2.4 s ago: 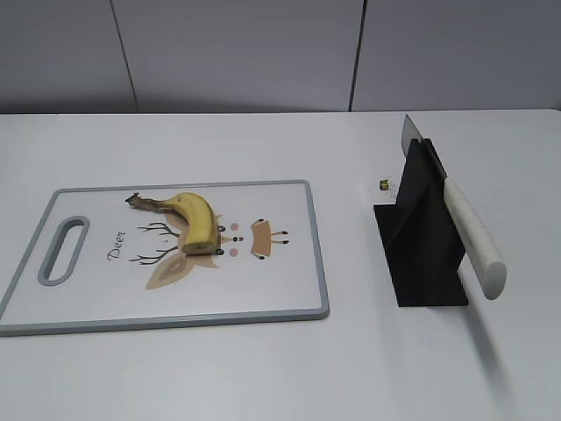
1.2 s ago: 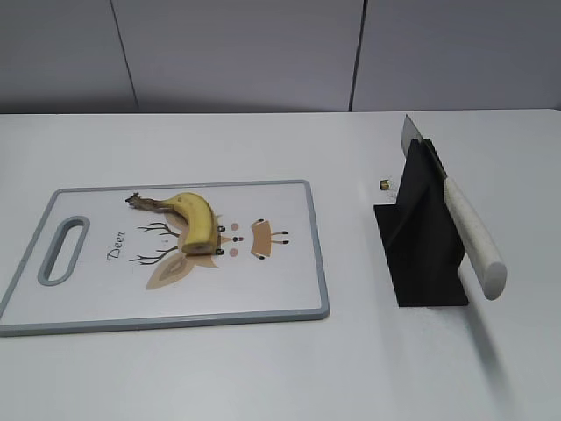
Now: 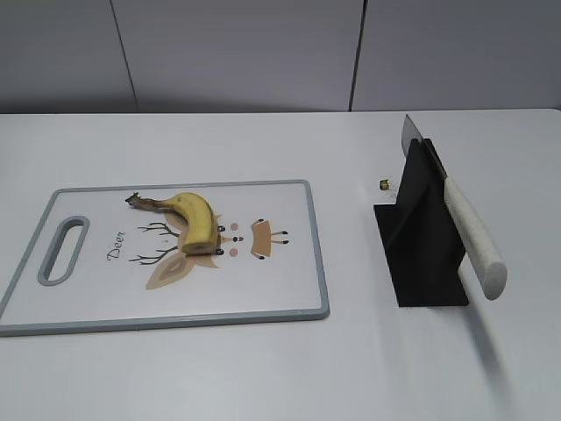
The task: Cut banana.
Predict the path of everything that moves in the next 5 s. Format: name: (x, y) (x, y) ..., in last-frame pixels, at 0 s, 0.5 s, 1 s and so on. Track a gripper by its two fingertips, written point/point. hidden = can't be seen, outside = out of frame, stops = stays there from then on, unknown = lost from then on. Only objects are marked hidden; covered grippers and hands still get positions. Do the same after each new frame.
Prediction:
white-handled knife: (451, 202) (451, 202) (451, 202) (451, 202) (451, 202) (451, 202) (451, 202) (453, 201) (464, 183) (479, 130) (479, 51)
right gripper: outside outside (501, 234)/(559, 224) (472, 246)/(537, 235) (450, 257)/(517, 245) (454, 264)/(507, 251) (458, 271)/(498, 257) (459, 268)/(500, 253) (469, 246)/(506, 235) (481, 189)/(513, 184) (482, 112)/(512, 109)

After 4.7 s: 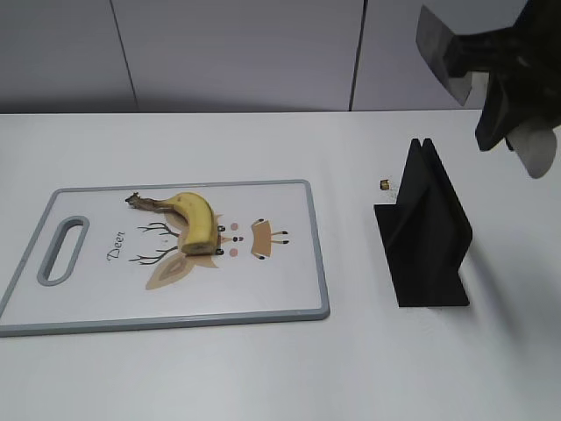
white-handled knife: (483, 89) (474, 23) (430, 32) (371, 28) (295, 85) (255, 124) (240, 133) (234, 134) (229, 150) (245, 181) (244, 193)
left gripper: outside outside outside outside outside (94, 115)/(89, 69) (121, 158)/(119, 118) (127, 166)/(120, 129) (124, 171)/(118, 154) (145, 210)/(144, 196) (139, 227)/(141, 214)
right gripper: (483, 148)/(514, 146) (481, 87)/(510, 82) (469, 97)/(494, 84) (431, 79)/(447, 65) (380, 116)/(392, 101) (343, 145)/(352, 130) (321, 153)/(330, 137) (315, 154)/(324, 139) (310, 171)/(319, 156) (320, 195)/(329, 179) (318, 207)/(327, 191)

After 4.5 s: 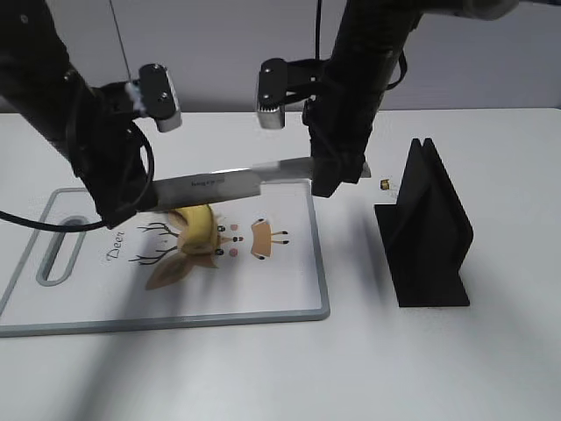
white-handled knife: (245, 182) (244, 194) (243, 205) (244, 214) (243, 223) (242, 224) (239, 204) (233, 175) (231, 161) (242, 160) (260, 104)
banana slice: (199, 246) (199, 246) (199, 246) (199, 246) (200, 245) (199, 242) (190, 226) (178, 200) (173, 185) (195, 191) (199, 236)
left gripper: (146, 211)/(145, 198) (139, 227)/(141, 214) (133, 243)/(137, 231) (137, 250)/(141, 238) (142, 256)/(146, 244) (141, 260)/(145, 248) (123, 246)/(136, 231) (100, 221)/(132, 202) (89, 206)/(128, 185) (92, 168)/(133, 161) outside
right gripper: (321, 196)/(330, 180) (318, 207)/(327, 191) (315, 218)/(324, 203) (316, 230)/(325, 214) (317, 242)/(326, 226) (315, 243)/(324, 228) (312, 225)/(322, 209) (312, 198)/(322, 182) (312, 186)/(322, 170) (318, 172)/(328, 157) (322, 132)/(337, 118)

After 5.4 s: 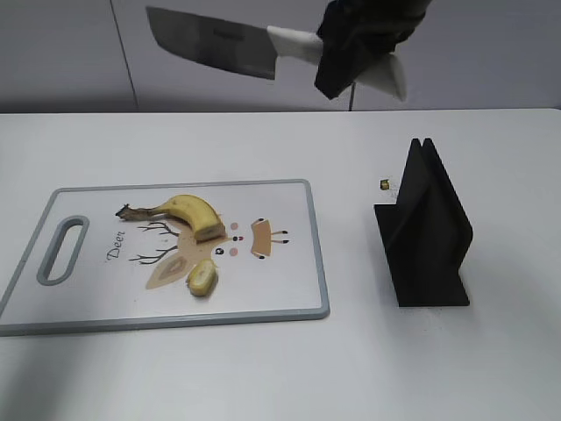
white-handled knife: (276, 53) (348, 44) (467, 84) (488, 122) (487, 143) (479, 147) (463, 147) (470, 134) (464, 157) (458, 179) (450, 199)
right gripper: (326, 96)/(345, 82) (374, 101)/(402, 93) (481, 136)/(510, 133) (496, 173)/(524, 172) (492, 192)/(519, 191) (483, 195)/(511, 193) (469, 197)/(497, 194) (472, 185)/(500, 182) (467, 209)/(495, 205) (461, 233)/(490, 227) (447, 246)/(496, 243)

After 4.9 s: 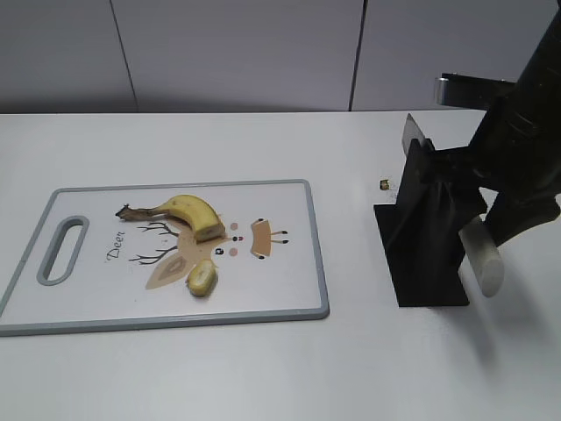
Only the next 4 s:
right gripper: (450, 246)/(495, 244) (465, 243)/(523, 236) (509, 235)/(559, 230) outside outside outside outside outside outside

